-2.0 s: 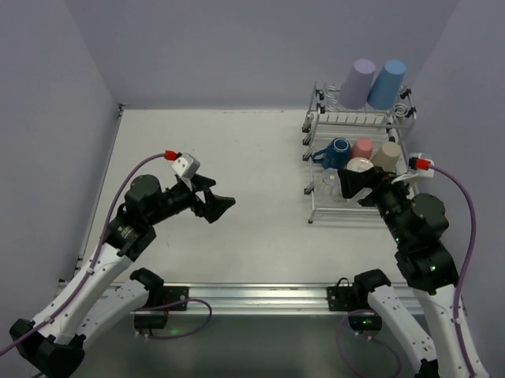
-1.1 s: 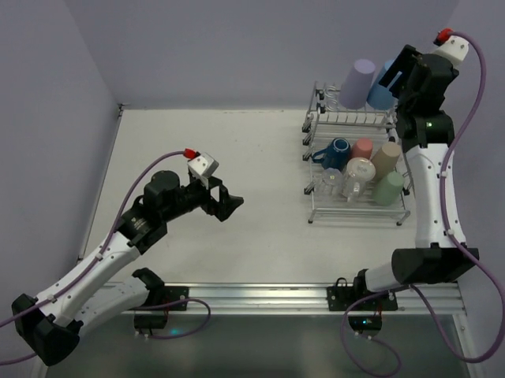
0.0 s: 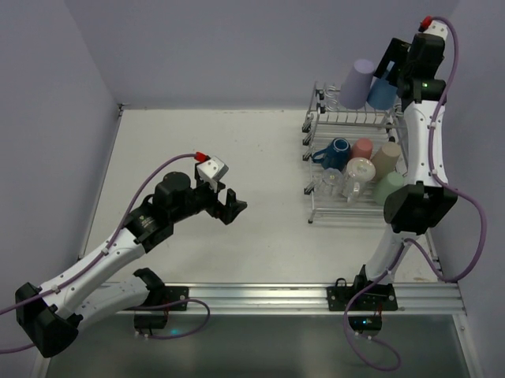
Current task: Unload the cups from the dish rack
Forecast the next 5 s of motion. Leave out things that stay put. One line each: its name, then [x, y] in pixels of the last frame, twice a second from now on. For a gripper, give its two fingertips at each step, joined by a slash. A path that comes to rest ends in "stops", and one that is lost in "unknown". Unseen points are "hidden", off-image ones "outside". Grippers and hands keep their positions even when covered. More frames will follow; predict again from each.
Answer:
light blue tumbler: [387, 85] [387, 85] [399, 88] [346, 143] [310, 148] [278, 143] hidden [184, 156] [176, 158] stops
robot's left gripper: [225, 186]/[246, 204] [225, 186]/[246, 204] [227, 185]/[247, 203] [249, 171]/[263, 184] [265, 177]/[270, 184] [271, 177]/[271, 177] [235, 120]/[236, 120] [194, 161]/[195, 161] [185, 162]/[188, 162] [172, 156]/[199, 156] [184, 130]/[213, 133]
robot's right gripper: [384, 69]/[411, 78] [385, 70]/[405, 77] [398, 69]/[421, 77] [360, 130]/[378, 135] [303, 167]/[307, 166] [292, 166]/[294, 166] [287, 186]/[301, 186] [283, 199]/[300, 196] [277, 202]/[295, 199] [278, 191]/[299, 187] [309, 128]/[339, 129]

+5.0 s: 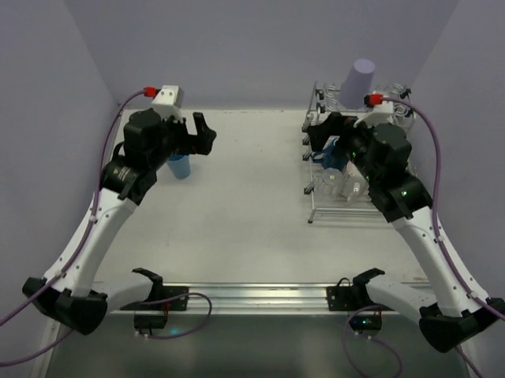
lavender tumbler: [357, 84] [357, 84] [357, 84] [357, 84] [351, 94] [308, 150] [294, 165] [285, 168] [273, 158] [239, 141] [180, 134]
robot's left gripper: [184, 130]/[214, 133] [214, 179]/[235, 194] [224, 183]/[244, 201] [225, 184]/[245, 201] [232, 175]/[251, 191] [260, 159]/[270, 170] [262, 161]/[271, 169] [258, 165]/[267, 171] [268, 169]/[272, 171] [235, 123]/[236, 124] [173, 142]/[174, 142]
robot's right gripper: [310, 128]/[339, 128] [346, 63]/[380, 69] [349, 62]/[381, 66] [353, 69]/[373, 71] [357, 67]/[380, 70] [304, 143]/[313, 144] [297, 153]/[303, 152] [295, 151]/[300, 152] [285, 149]/[288, 150] [283, 167]/[292, 167] [287, 188]/[303, 184]

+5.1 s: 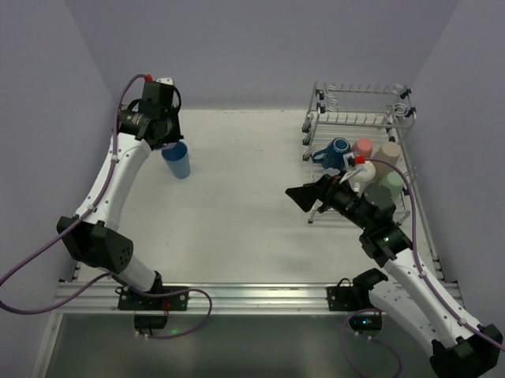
lavender tumbler: [163, 132] [167, 137] [173, 149] [176, 153] stops
robot's left gripper: [173, 137]/[174, 137] [175, 141]/[177, 140] [179, 151]/[181, 151] [178, 153]/[189, 153] [173, 148]/[196, 149] [208, 134]/[235, 144] [219, 183]/[238, 202] [228, 192]/[245, 213] [230, 193]/[248, 213] [230, 193]/[248, 213] [235, 196]/[252, 214]
robot's right gripper: [287, 189]/[303, 185] [287, 192]/[303, 187] [286, 192]/[302, 188] [285, 192]/[301, 189] [291, 180]/[310, 177] [327, 169]/[355, 175] [347, 168]/[376, 178] [344, 172]/[372, 180] [347, 168]/[375, 177] [347, 164]/[373, 172] [356, 158]/[384, 167]

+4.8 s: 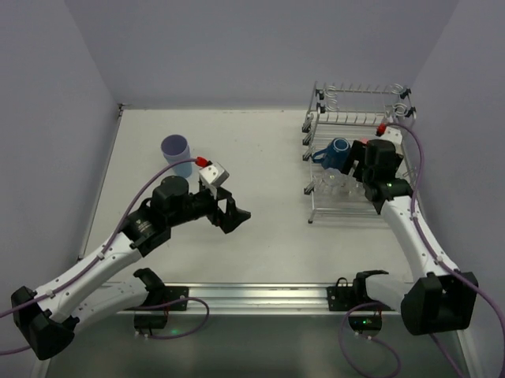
white patterned mug with orange interior: [358, 175] [353, 169] [333, 162] [315, 162] [299, 158] [274, 165] [265, 172] [253, 154] [224, 151] [217, 151] [217, 151]
robot's left gripper: [232, 195]/[250, 214] [257, 184]/[270, 198] [289, 172]/[300, 179] [296, 164]/[302, 169] [289, 157]/[292, 159] [265, 157]/[265, 157] [263, 162]/[263, 162] [254, 139]/[254, 140] [233, 140]/[233, 140] [230, 142]/[231, 142] [222, 139]/[234, 142]
robot's right gripper: [351, 164]/[378, 172] [353, 157]/[380, 166] [336, 154]/[357, 160] [319, 160]/[332, 165] [309, 154]/[316, 160] [295, 158]/[299, 163] [284, 160]/[293, 165] [292, 165]/[307, 167] [302, 177]/[320, 174] [302, 182]/[320, 179] [310, 182]/[333, 183]

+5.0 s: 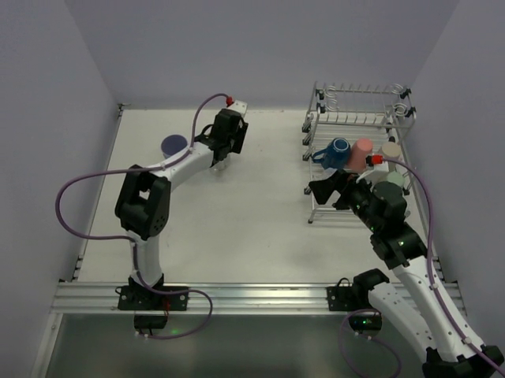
clear drinking glass: [330, 183] [330, 183] [330, 183] [333, 175] [312, 174] [290, 180] [289, 173] hidden hidden [247, 155] [245, 155]
robot's left gripper: [221, 138]/[236, 142] [233, 104]/[258, 112] [234, 187]/[252, 200] [243, 197]/[257, 210] [271, 195]/[279, 204] [281, 194]/[285, 201] [287, 169]/[288, 169] [269, 156]/[270, 157] [257, 162]/[258, 162] [250, 154]/[258, 158] [250, 135]/[273, 146]
robot's right gripper: [311, 182]/[334, 184] [320, 178]/[346, 183] [321, 172]/[348, 177] [327, 173]/[347, 177] [311, 170]/[324, 173] [295, 184]/[301, 184] [292, 188]/[300, 189] [308, 193]/[325, 195] [309, 195]/[328, 197] [307, 194]/[326, 196] [320, 174]/[342, 177]

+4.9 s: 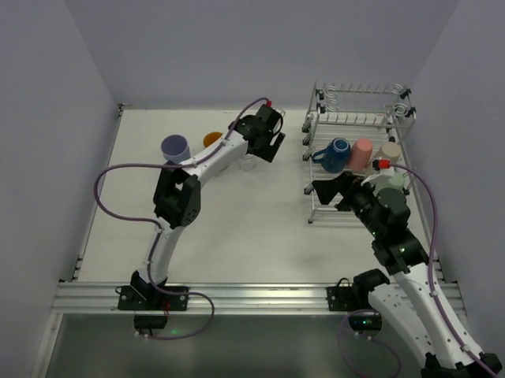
robot's left gripper: [246, 145]/[267, 156] [240, 119]/[266, 135] [210, 181]/[233, 199] [217, 187]/[238, 207] [218, 186]/[239, 207] [218, 186]/[239, 207] [218, 186]/[239, 207] [218, 186]/[239, 207] [218, 186]/[239, 207] [219, 193]/[238, 217] [218, 193]/[238, 217]
robot's right gripper: [314, 181]/[335, 184] [327, 161]/[351, 168] [327, 150]/[354, 158] [327, 142]/[351, 151] [329, 140]/[352, 150] [332, 145]/[350, 153] [331, 153]/[349, 160] [326, 148]/[348, 156] [348, 138]/[374, 150] [382, 178]/[404, 198] [380, 178]/[400, 194]

